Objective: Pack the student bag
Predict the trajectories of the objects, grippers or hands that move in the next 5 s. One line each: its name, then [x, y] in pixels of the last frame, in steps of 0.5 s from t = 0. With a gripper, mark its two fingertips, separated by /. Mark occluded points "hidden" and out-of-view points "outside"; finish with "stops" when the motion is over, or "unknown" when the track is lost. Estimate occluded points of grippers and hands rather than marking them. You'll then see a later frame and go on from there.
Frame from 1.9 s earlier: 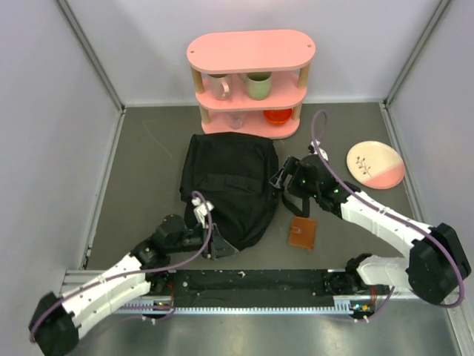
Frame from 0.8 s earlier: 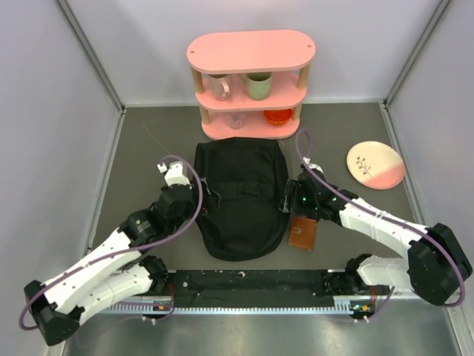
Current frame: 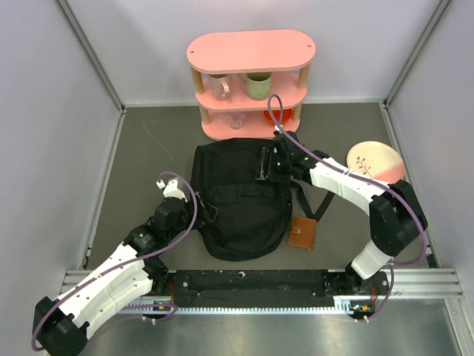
robot's left gripper: [198, 216]/[216, 210] [204, 217]/[218, 213] [205, 217]/[218, 214] [208, 218]/[216, 216] [210, 218]/[218, 217] [211, 218]/[218, 217] [212, 217]/[218, 216] [209, 217]/[219, 216] [192, 205]/[210, 202] [208, 187]/[227, 184] [235, 181]/[250, 175]
robot's right gripper: [257, 177]/[269, 179] [256, 183]/[266, 183] [261, 182]/[261, 182] [261, 176]/[261, 177] [260, 176]/[260, 176] [253, 181]/[253, 181] [237, 184]/[238, 184] [235, 182]/[235, 182] [237, 180]/[242, 180] [269, 155]/[287, 159] [269, 167]/[285, 172]

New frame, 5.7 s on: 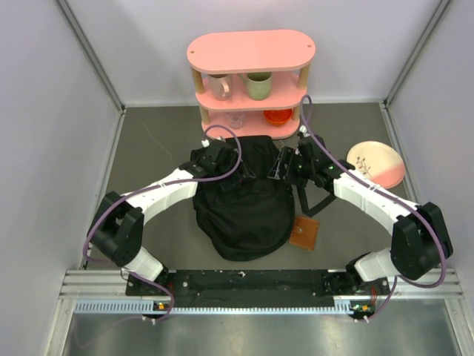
robot's left gripper: [240, 184]/[253, 176] [243, 179]/[252, 173] [247, 179]/[252, 176] [249, 178]/[250, 178] [249, 178]/[249, 178] [248, 180]/[248, 180] [236, 180]/[236, 180] [206, 189]/[206, 189] [179, 194]/[200, 188] [169, 201]/[194, 193] [182, 201]/[207, 198]
robot's right gripper: [269, 175]/[284, 180] [268, 174]/[282, 178] [267, 175]/[281, 179] [267, 175]/[281, 179] [265, 178]/[279, 182] [272, 184]/[272, 185] [274, 185]/[275, 185] [275, 186]/[275, 186] [273, 186]/[280, 188] [276, 179]/[291, 184] [306, 206]/[325, 216]

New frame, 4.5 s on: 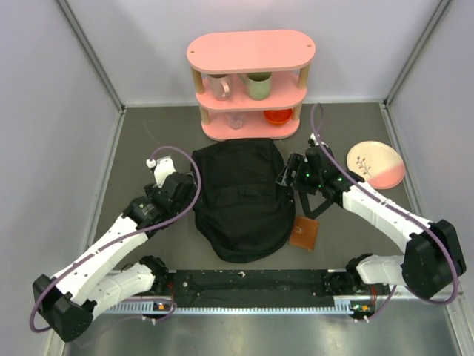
brown leather wallet: [304, 233] [304, 233] [304, 233] [300, 231] [299, 231] [308, 226] [297, 215] [285, 203] [273, 194] [257, 187] [242, 180]
robot's left gripper: [169, 202]/[194, 194] [186, 200]/[211, 198] [203, 198]/[226, 200] [204, 202]/[226, 203] [205, 202]/[228, 203] [210, 200]/[232, 201] [230, 190]/[248, 191] [256, 186]/[268, 186] [271, 188]/[276, 189] [267, 186]/[268, 186] [233, 173]/[233, 173]
robot's right gripper: [278, 180]/[295, 185] [307, 211]/[326, 221] [306, 226]/[320, 235] [305, 226]/[311, 231] [310, 228]/[310, 229] [320, 223]/[320, 223] [317, 199]/[317, 199] [293, 190]/[293, 190] [286, 188]/[286, 188] [281, 184]/[295, 192] [272, 190]/[280, 195]

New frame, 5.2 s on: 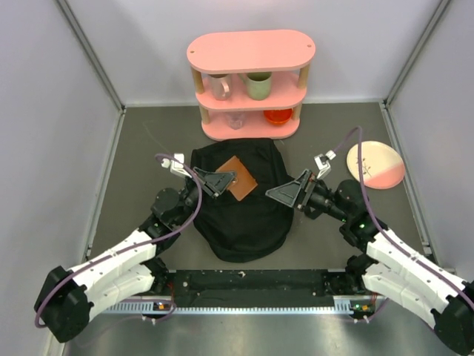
brown leather wallet: [237, 178] [244, 180] [248, 181] [256, 181] [282, 179] [289, 182] [288, 184] [287, 185] [286, 187] stops
robot's left gripper: [234, 172]/[234, 172] [247, 175]/[247, 175] [250, 176]/[250, 176] [251, 175]/[252, 174] [218, 155]/[242, 158] [214, 172]/[236, 183] [212, 172]/[233, 183] [212, 170]/[230, 183] [222, 181]/[237, 196] [219, 172]/[236, 185] [230, 185]/[243, 194]
robot's right gripper: [267, 191]/[274, 195] [258, 185]/[264, 189] [256, 186]/[257, 188] [256, 187]/[256, 187] [286, 184]/[287, 184] [292, 188]/[293, 189] [290, 190]/[291, 190] [289, 191]/[290, 192] stops

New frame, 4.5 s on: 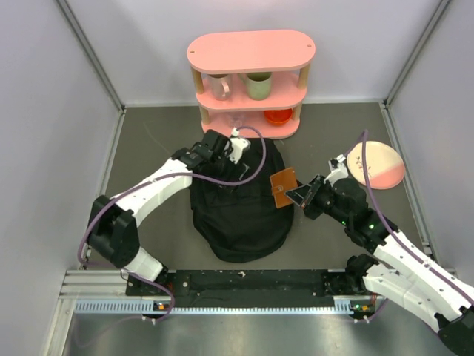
brown leather wallet: [284, 188] [284, 188] [285, 188] [286, 188] [286, 188] [287, 188] [287, 189] [287, 190] [287, 190] [275, 193] [256, 198]
robot's left gripper: [220, 174]/[237, 187] [230, 183]/[243, 192] [231, 188]/[242, 198] [239, 212]/[245, 219] [230, 194]/[242, 203] [224, 166]/[238, 176] [234, 185]/[245, 197] [231, 192]/[244, 203] [228, 185]/[235, 189] [234, 185]/[234, 185] [236, 184]/[236, 184]
robot's right gripper: [287, 193]/[287, 193] [287, 194]/[288, 194] [287, 194]/[288, 194] [287, 194]/[288, 194] [288, 193]/[289, 194] [289, 193]/[290, 194] [289, 194]/[290, 194] [289, 195]/[290, 196] [289, 195]/[290, 195] [284, 196]/[285, 197] [257, 204]/[257, 205]

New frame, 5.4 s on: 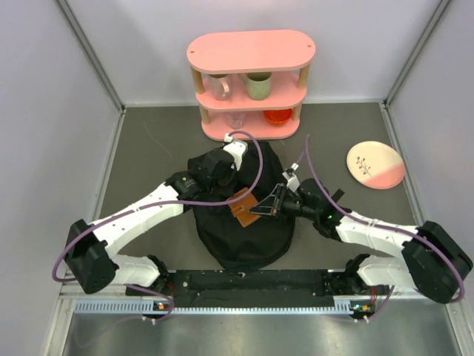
brown leather wallet: [245, 207] [241, 205] [243, 198] [244, 192] [241, 193] [237, 192] [235, 191] hidden hidden hidden hidden
robot's left gripper: [234, 182]/[234, 182] [234, 182]/[234, 182] [237, 185]/[238, 186] [231, 191]/[242, 196] [233, 195]/[233, 195] [233, 192]/[233, 192] [232, 191]/[232, 191] [232, 191]/[232, 191] [230, 189]/[230, 189] [224, 191]/[235, 194] [217, 198]/[233, 202]
robot's right gripper: [249, 211]/[250, 212] [245, 207]/[245, 208] [250, 188]/[250, 188] [252, 185]/[252, 186] [245, 186]/[245, 186] [238, 183]/[239, 183] [240, 187]/[245, 191] [236, 188]/[236, 188] [230, 185]/[230, 186] [244, 191]/[252, 193] [261, 182]/[271, 186]

